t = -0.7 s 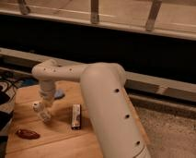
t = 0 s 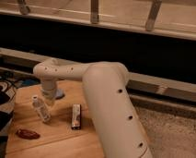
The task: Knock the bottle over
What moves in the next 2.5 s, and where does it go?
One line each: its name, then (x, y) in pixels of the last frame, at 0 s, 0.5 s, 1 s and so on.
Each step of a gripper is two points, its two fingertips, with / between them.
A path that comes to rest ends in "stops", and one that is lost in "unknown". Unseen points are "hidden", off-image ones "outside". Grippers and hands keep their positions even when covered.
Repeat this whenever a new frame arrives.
clear plastic bottle: (41, 109) (41, 111) (40, 112) (33, 115) (23, 119) (12, 123)
dark red oblong packet: (28, 134) (28, 134) (28, 134) (28, 137) (29, 142) (29, 147)
robot's right gripper: (50, 107)/(51, 106) (51, 106)/(52, 105) (49, 107)/(49, 106) (44, 111)/(45, 110) (45, 113)/(45, 112) (42, 114)/(42, 112)

